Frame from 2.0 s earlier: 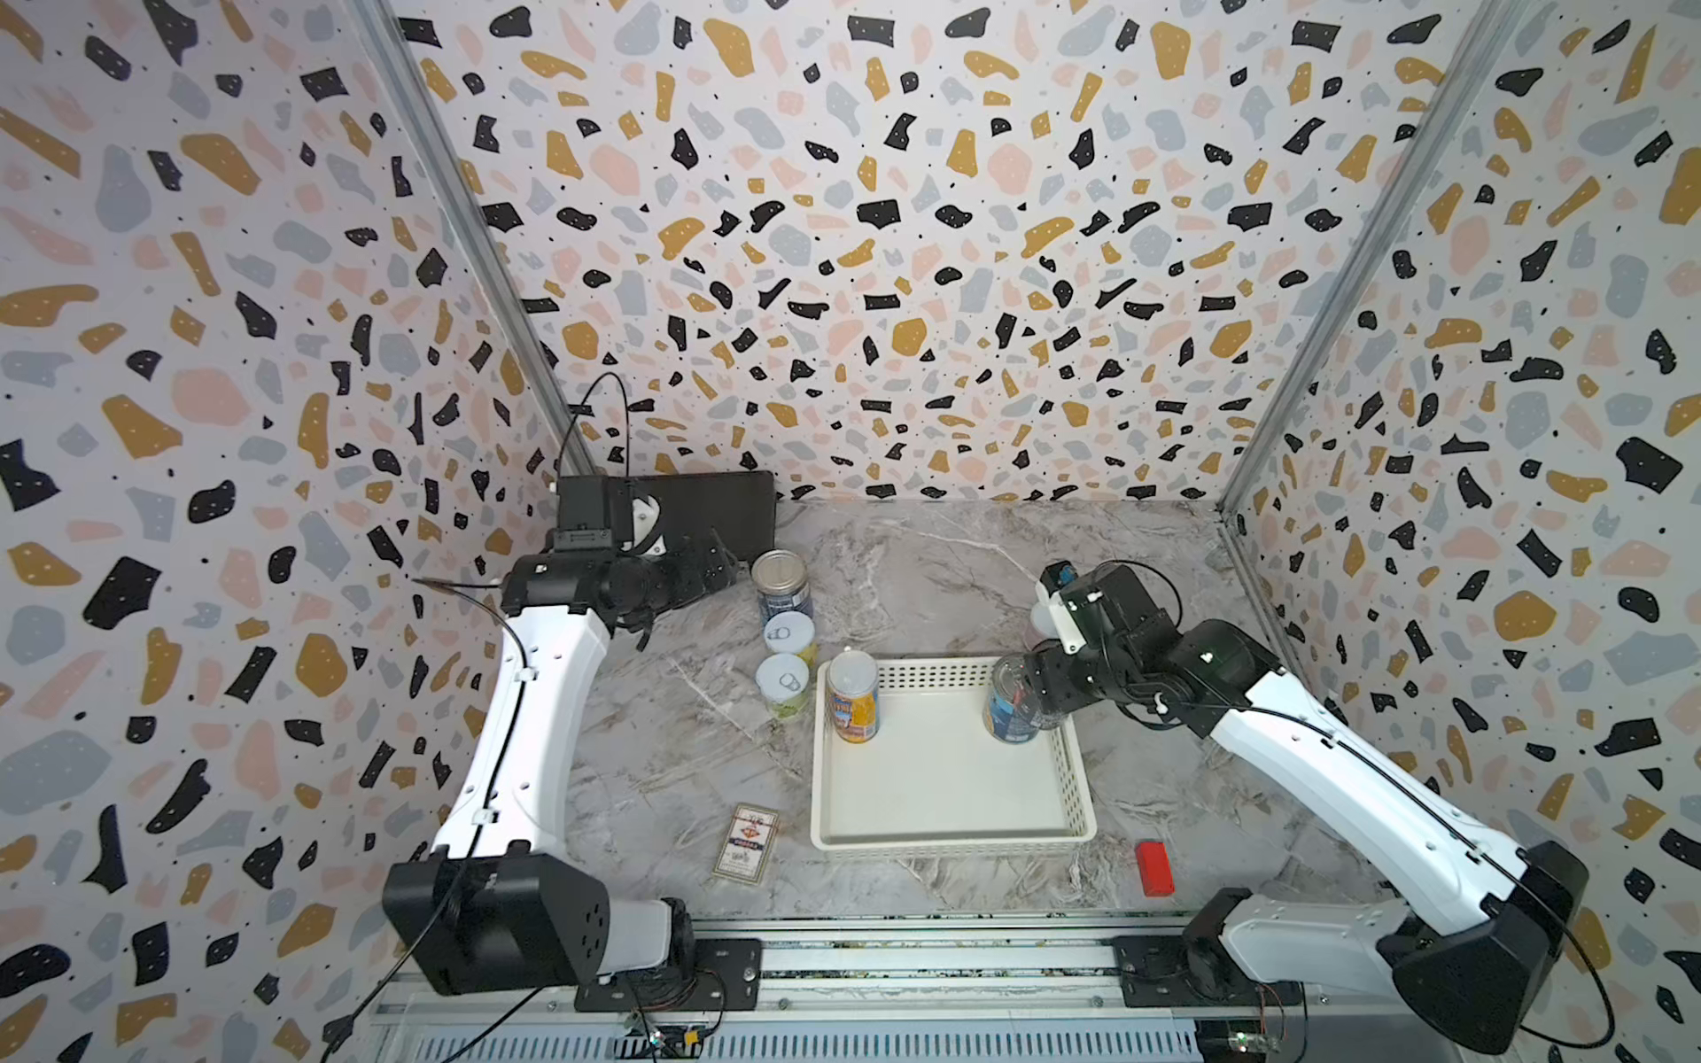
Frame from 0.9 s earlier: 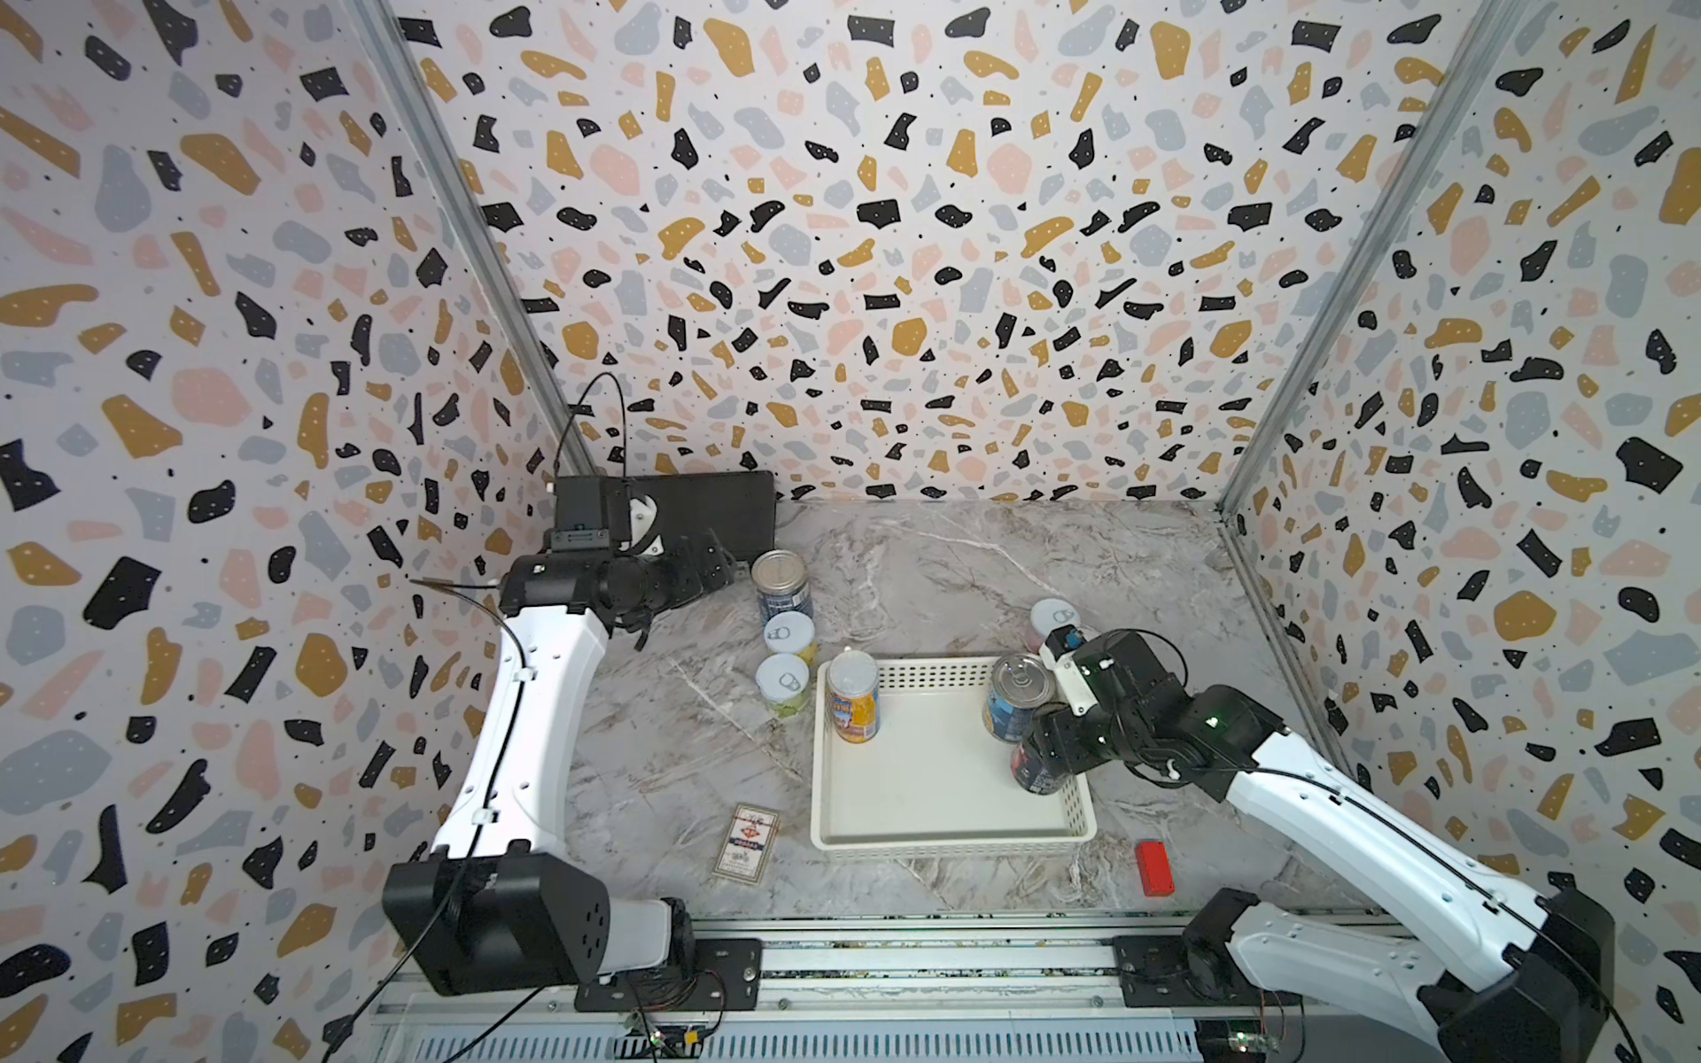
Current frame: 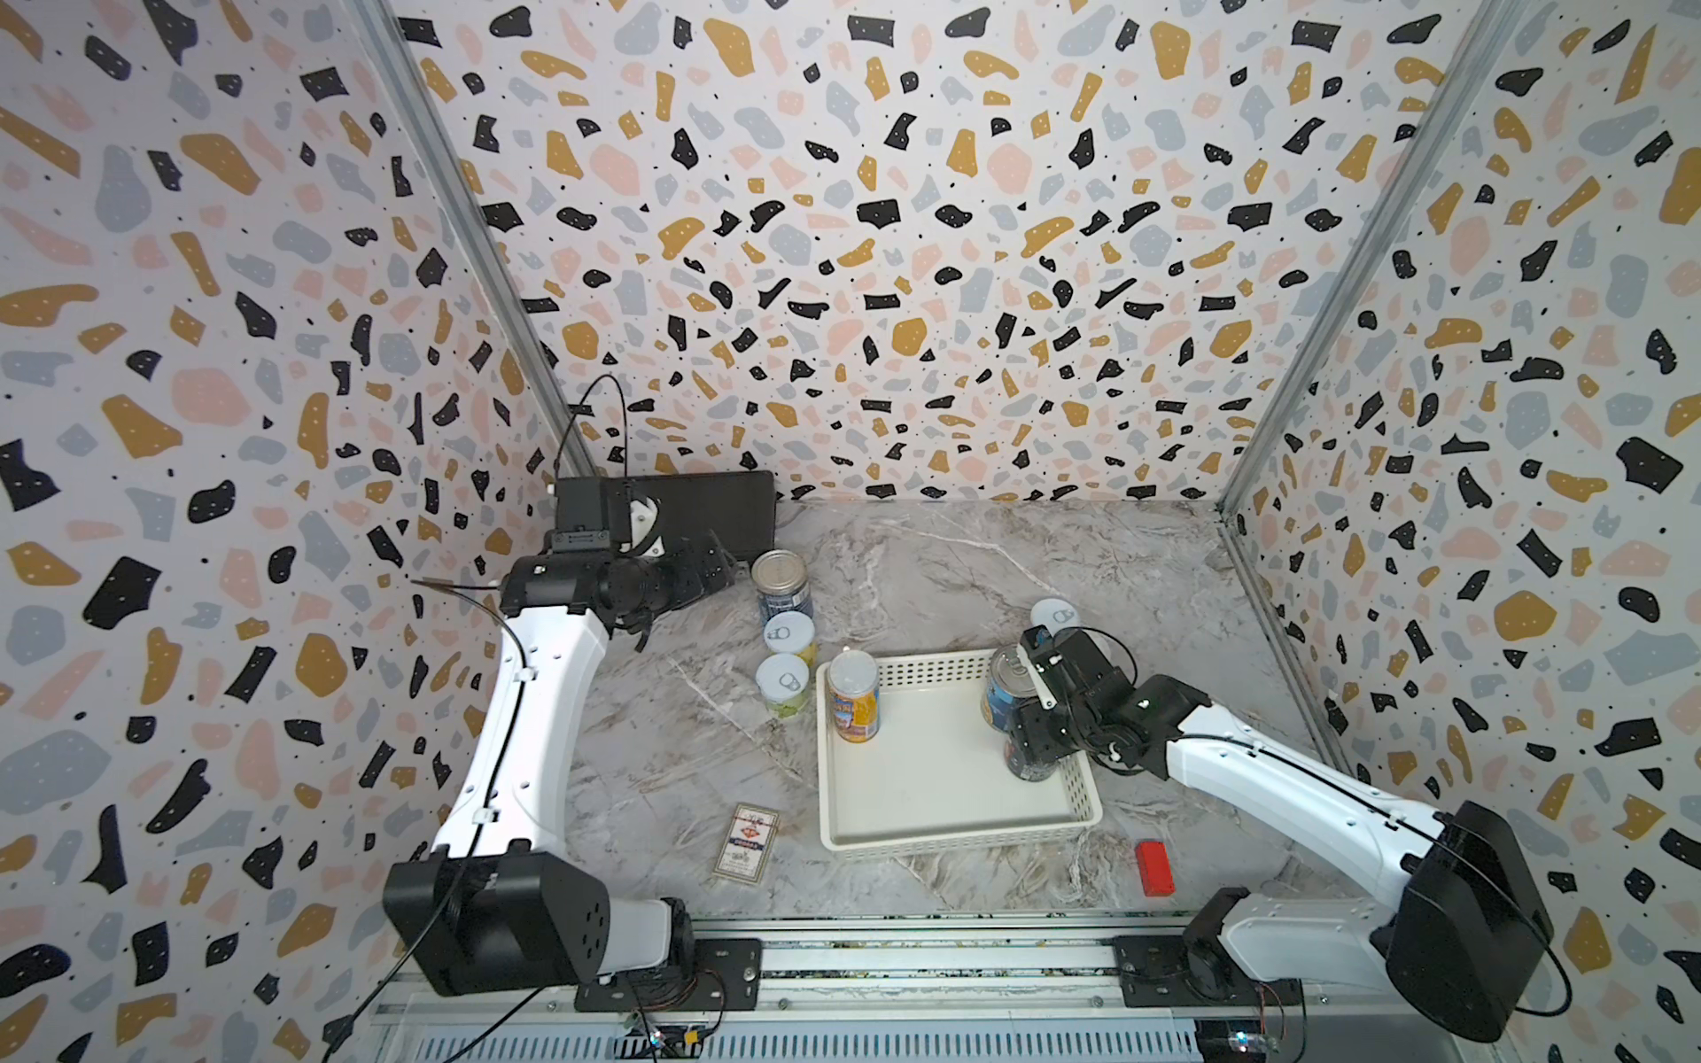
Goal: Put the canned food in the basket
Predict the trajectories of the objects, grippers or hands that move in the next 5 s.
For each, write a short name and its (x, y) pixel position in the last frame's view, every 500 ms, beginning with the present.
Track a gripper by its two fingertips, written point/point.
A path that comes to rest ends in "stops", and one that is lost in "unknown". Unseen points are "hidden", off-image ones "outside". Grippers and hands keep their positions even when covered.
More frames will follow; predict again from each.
large navy tin can: (781, 587) (781, 587) (781, 587) (781, 587) (781, 587) (781, 587) (781, 587) (781, 587) (769, 583) (769, 582) (812, 627)
robot's left gripper: (671, 593)/(733, 563) (671, 594)/(733, 564) (675, 592)/(736, 563) (731, 592)/(790, 569) (735, 578)/(796, 567) (745, 588)/(806, 583) (755, 571)/(814, 570) (758, 573)/(808, 573) (743, 563)/(797, 564) (727, 549)/(790, 547) (750, 597)/(818, 602)
robot's right gripper: (1014, 729)/(1063, 712) (1008, 727)/(1068, 707) (1010, 716)/(1077, 694) (1027, 700)/(1096, 681) stops

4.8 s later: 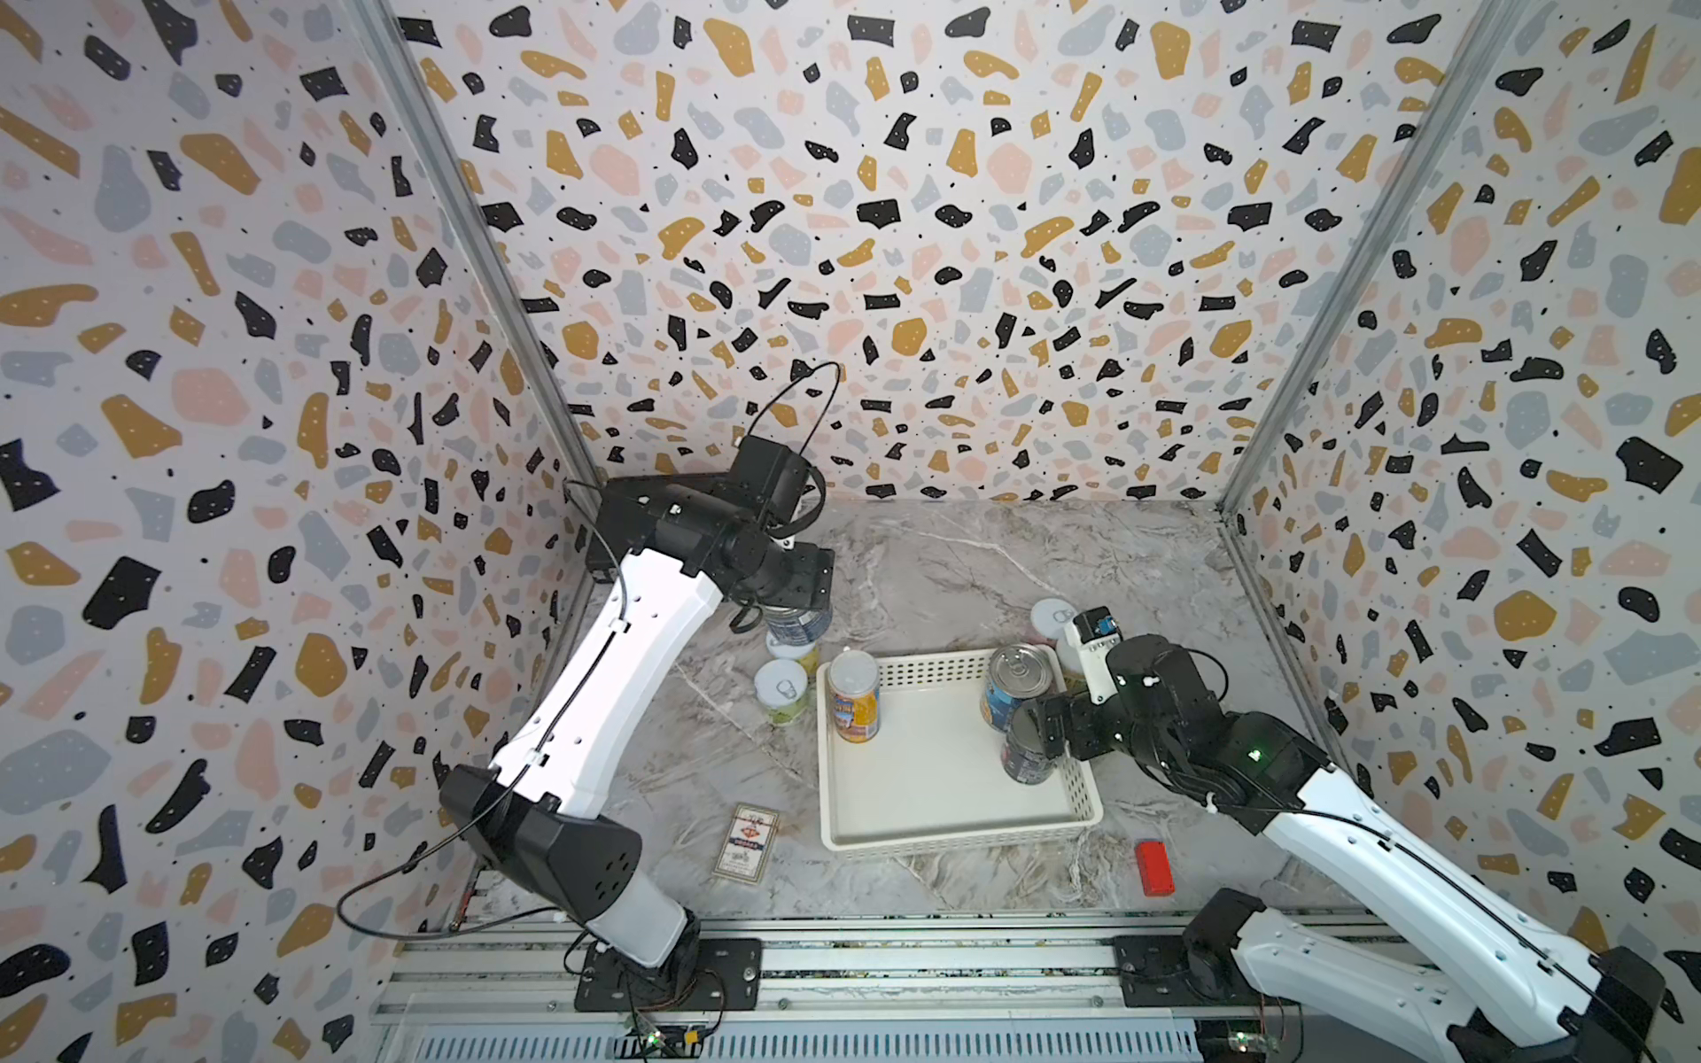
large navy tin can: (795, 611) (845, 659) (893, 723) (882, 733) (872, 742) (862, 749) (858, 747) (850, 741) stops
robot's left gripper: (755, 580)/(821, 585) (794, 623)/(859, 638) (852, 679)/(912, 713) (868, 704)/(923, 737) (859, 706)/(913, 737) (844, 714)/(900, 739) (835, 715)/(892, 733) (822, 712)/(880, 724) (800, 702)/(869, 714) (777, 666)/(852, 671) (672, 581)/(746, 555)
robot's right gripper: (1025, 707)/(1093, 687) (1027, 706)/(1095, 686) (1038, 702)/(1109, 684) (1043, 699)/(1114, 682) (1041, 700)/(1112, 683) (1041, 700)/(1112, 683) (1040, 701)/(1111, 684) (1039, 701)/(1110, 685) (1039, 701)/(1110, 685) (1048, 694)/(1121, 679) (1051, 624)/(1129, 617)

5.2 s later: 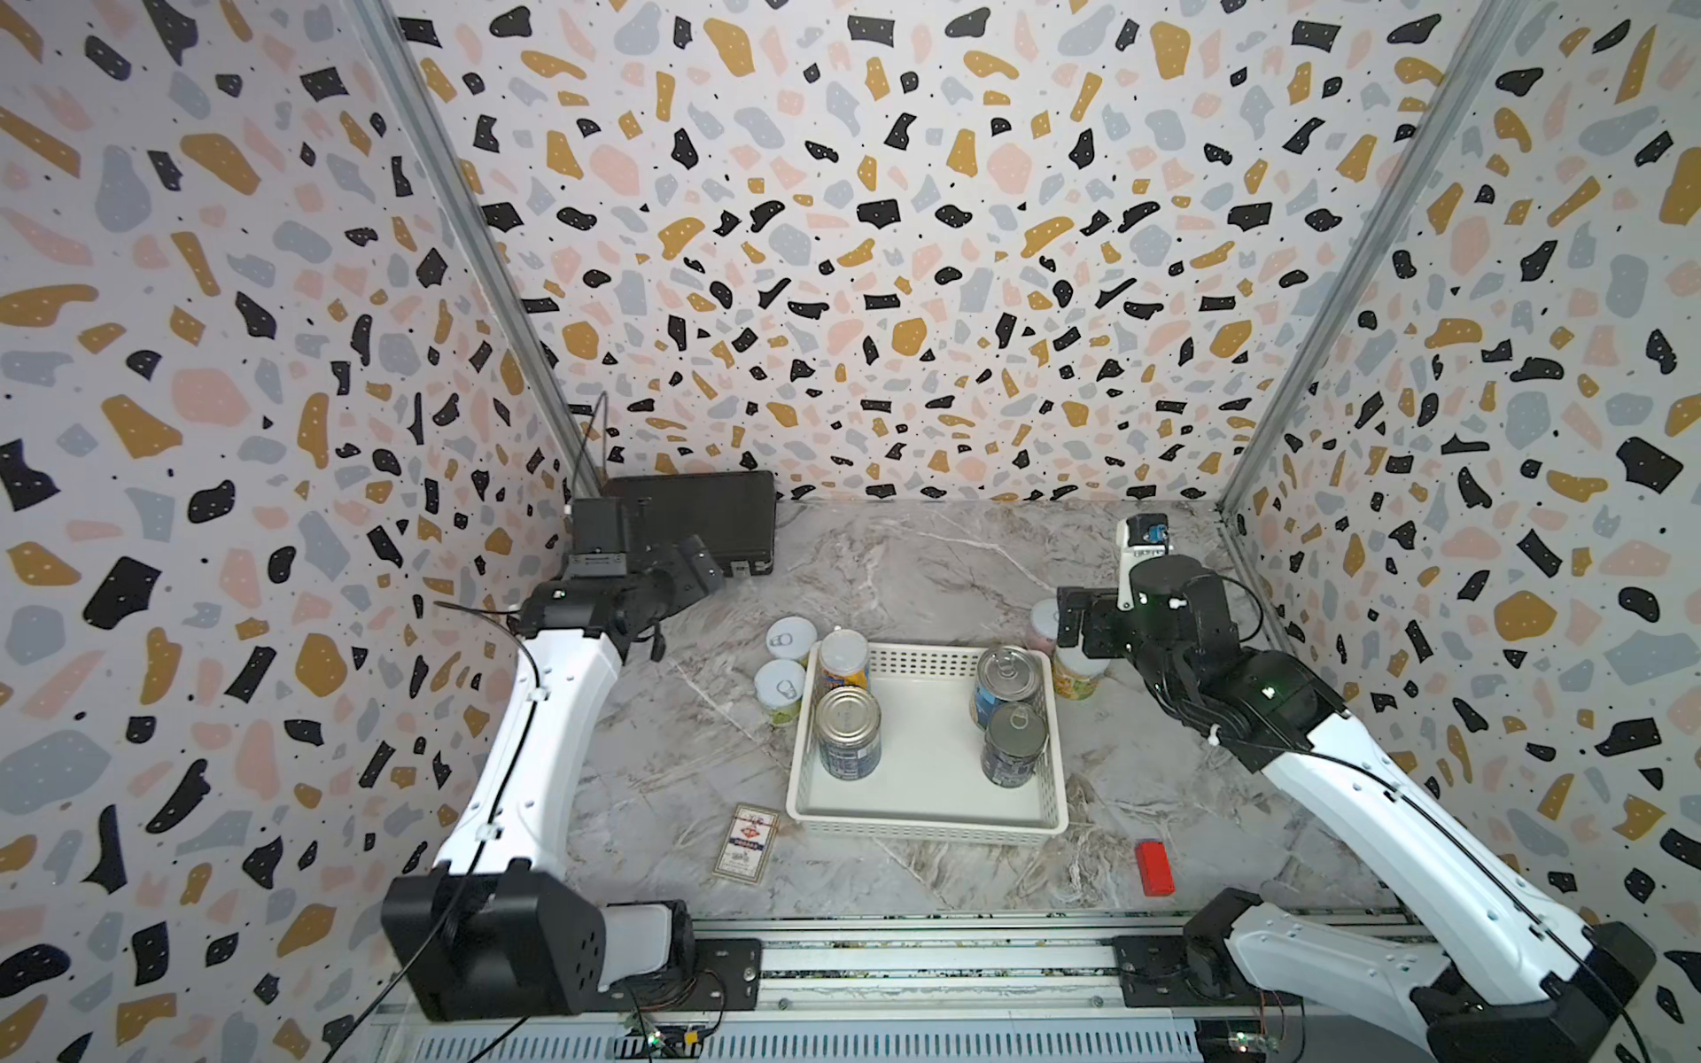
small yellow-green can: (1079, 662) (1079, 662) (1079, 662) (1079, 662) (1079, 662) (1088, 667) (1108, 650) (1086, 644) (1005, 660) (962, 711) (987, 756)
robot's left gripper: (646, 600)/(708, 562) (665, 621)/(719, 581) (672, 627)/(725, 586) stops
robot's right gripper: (1061, 591)/(1141, 590) (1079, 607)/(1146, 621) (1051, 627)/(1114, 640) (1057, 643)/(1115, 652) (1057, 649)/(1103, 657) (1068, 654)/(1119, 662) (1099, 632)/(1153, 643) (1067, 633)/(1124, 630) (985, 656)/(1039, 635) (937, 712)/(986, 678) (957, 780)/(1002, 745)

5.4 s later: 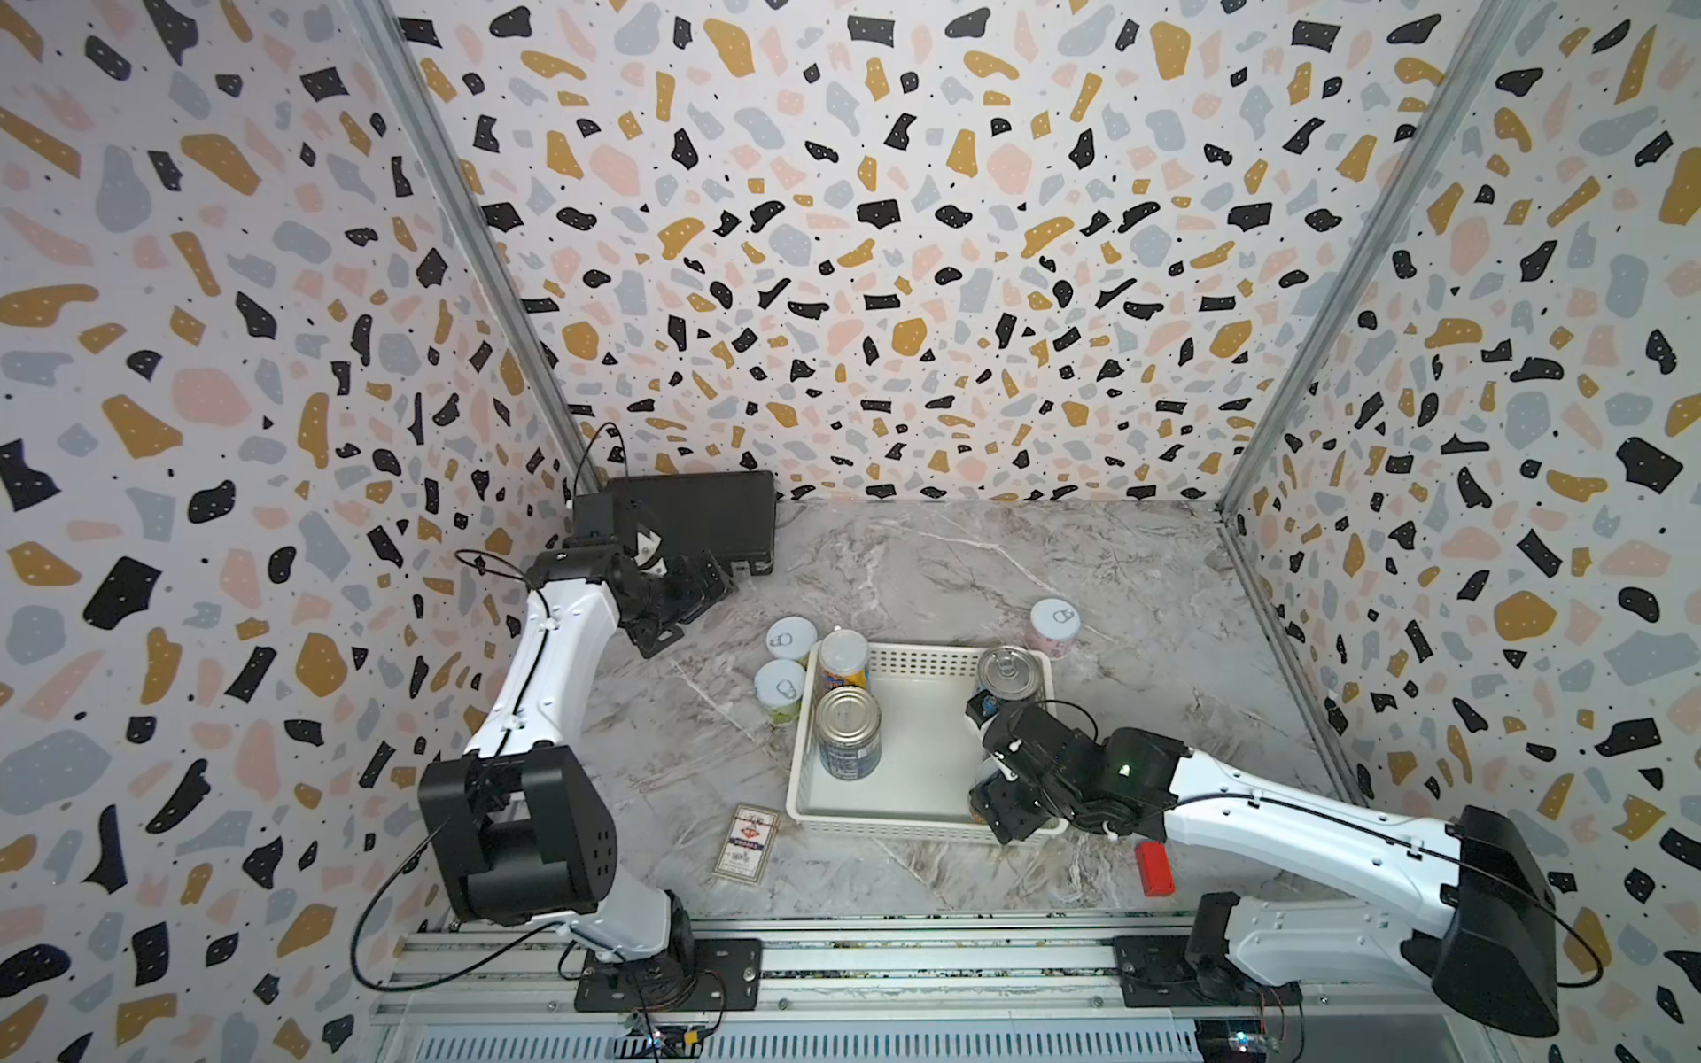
small yellow can: (789, 646) (789, 646) (789, 646) (789, 646) (789, 646) (789, 646) (789, 646) (789, 646) (789, 646) (788, 644) (764, 622)
robot's left gripper: (682, 626)/(733, 585) (682, 626)/(733, 585) (682, 626)/(733, 585) (683, 626)/(734, 585) (705, 613)/(763, 583) (731, 613)/(792, 592) (740, 619)/(801, 603) (761, 635)/(822, 628) (760, 642)/(821, 636) (767, 641)/(813, 637) (739, 613)/(789, 608)
robot's right gripper: (978, 801)/(1022, 767) (991, 807)/(1038, 776) (989, 808)/(1037, 778) (988, 814)/(1047, 775) stops

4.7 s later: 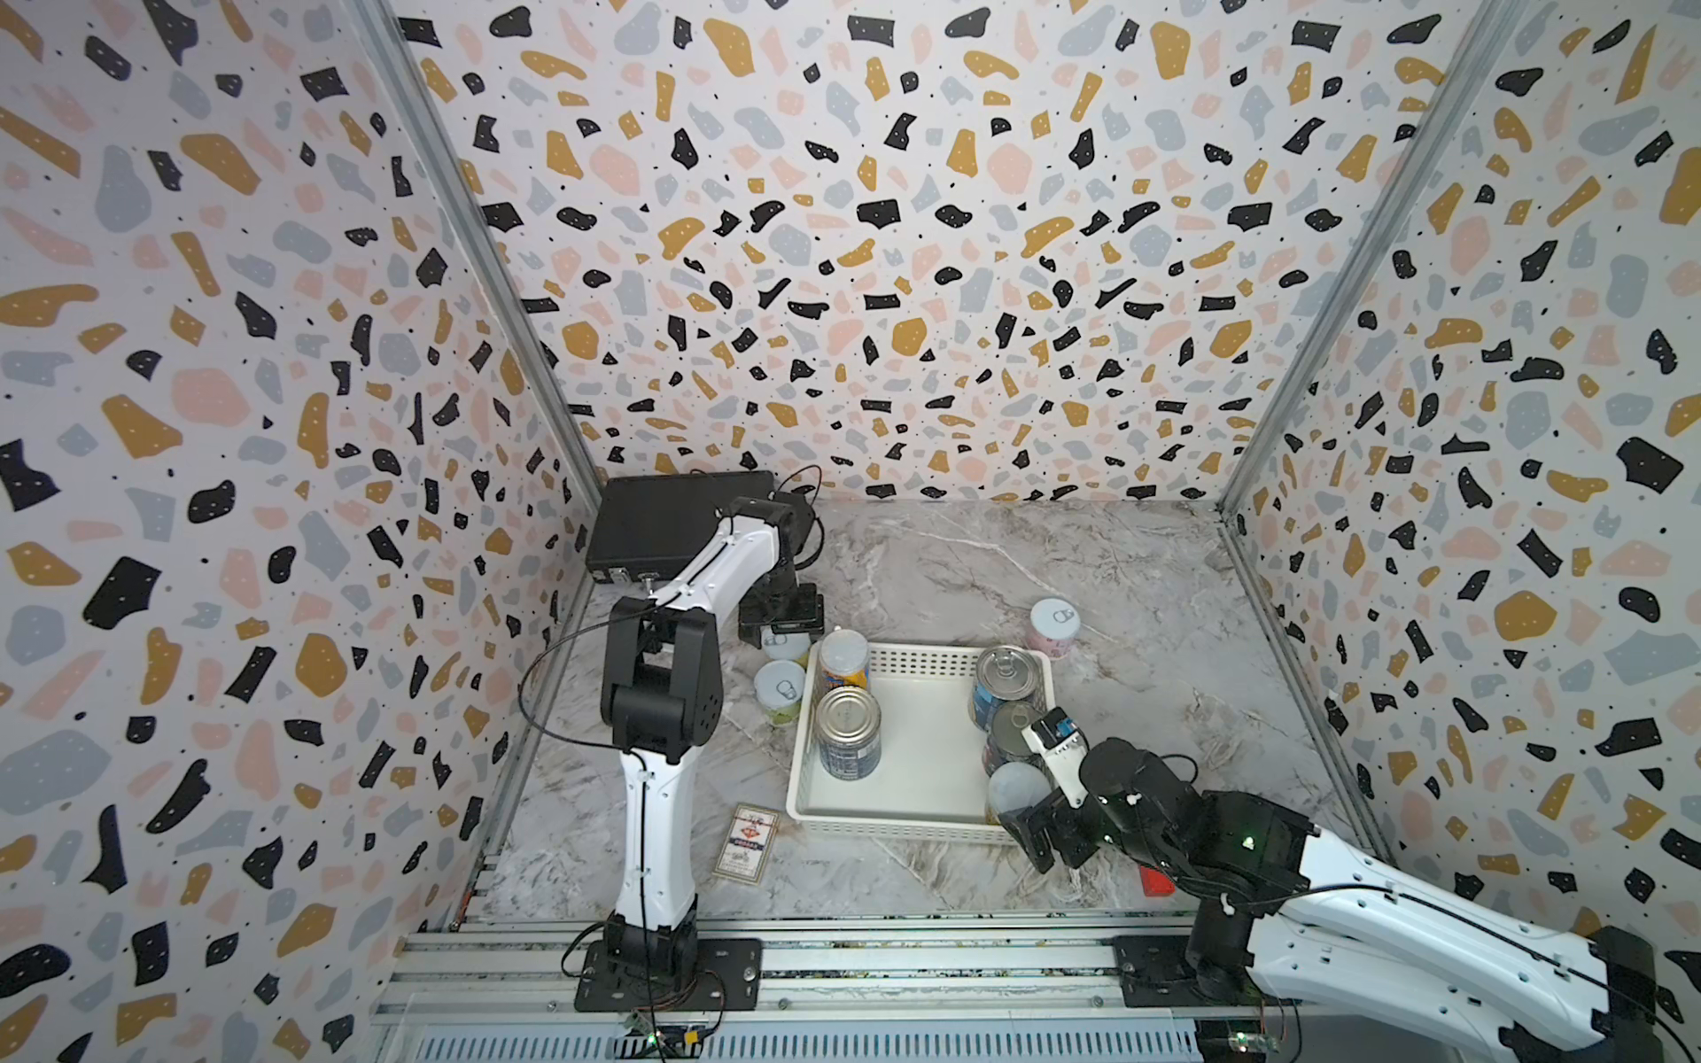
small yellow can: (787, 643) (752, 611) hidden hidden hidden hidden (840, 789) stops
robot's left gripper: (762, 641)/(809, 637) (726, 603)/(778, 597) (733, 626)/(791, 627) (776, 720)/(832, 736) (807, 748)/(861, 772) (820, 761)/(873, 782) (825, 765)/(876, 786) (812, 775)/(862, 795) (798, 763)/(865, 787) (798, 718)/(873, 738) (747, 626)/(824, 624)

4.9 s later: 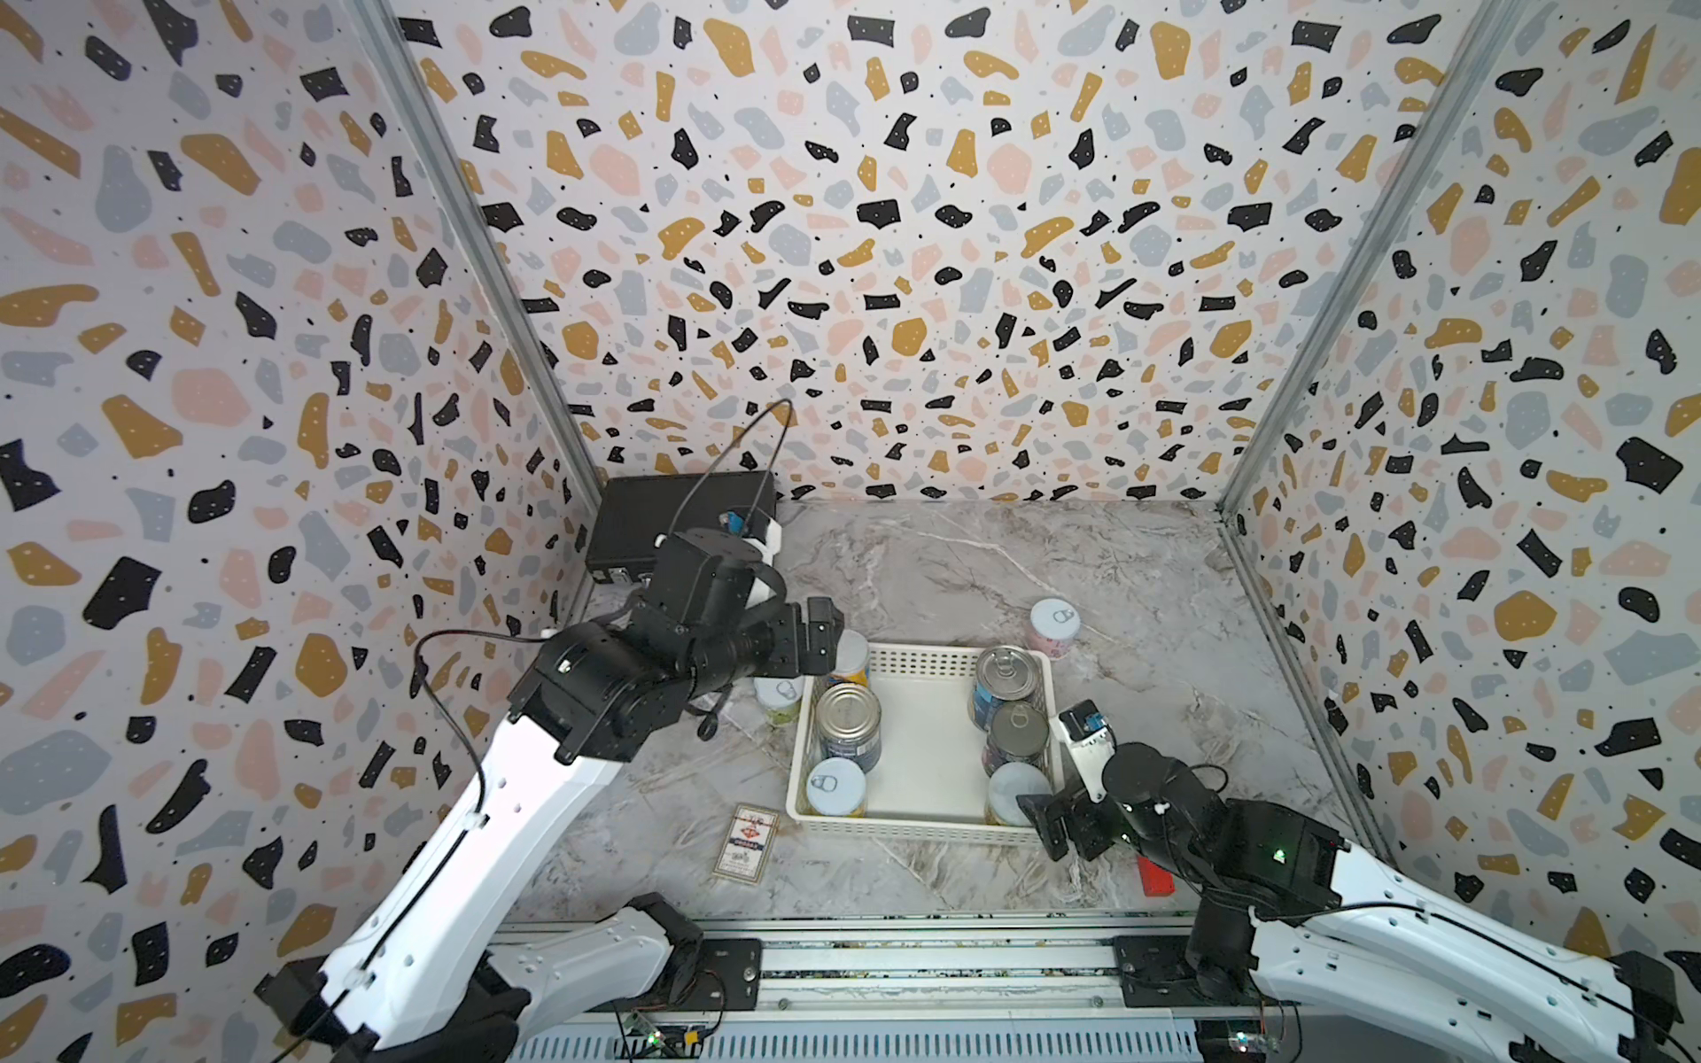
robot's left gripper: (767, 623)/(847, 625) (678, 696)/(745, 673) (690, 704)/(755, 683) (692, 701)/(757, 681) (699, 701)/(764, 684) stops
robot's right gripper: (1020, 799)/(1080, 762) (1015, 697)/(1087, 663) (1044, 590)/(1131, 570) (1057, 534)/(1134, 537) (1060, 555)/(1126, 566) (1033, 576)/(1094, 586) (1021, 599)/(1081, 604) (1024, 621)/(1085, 619) (1030, 623)/(1076, 621) (1033, 621)/(1080, 618) (1057, 582)/(1109, 583)

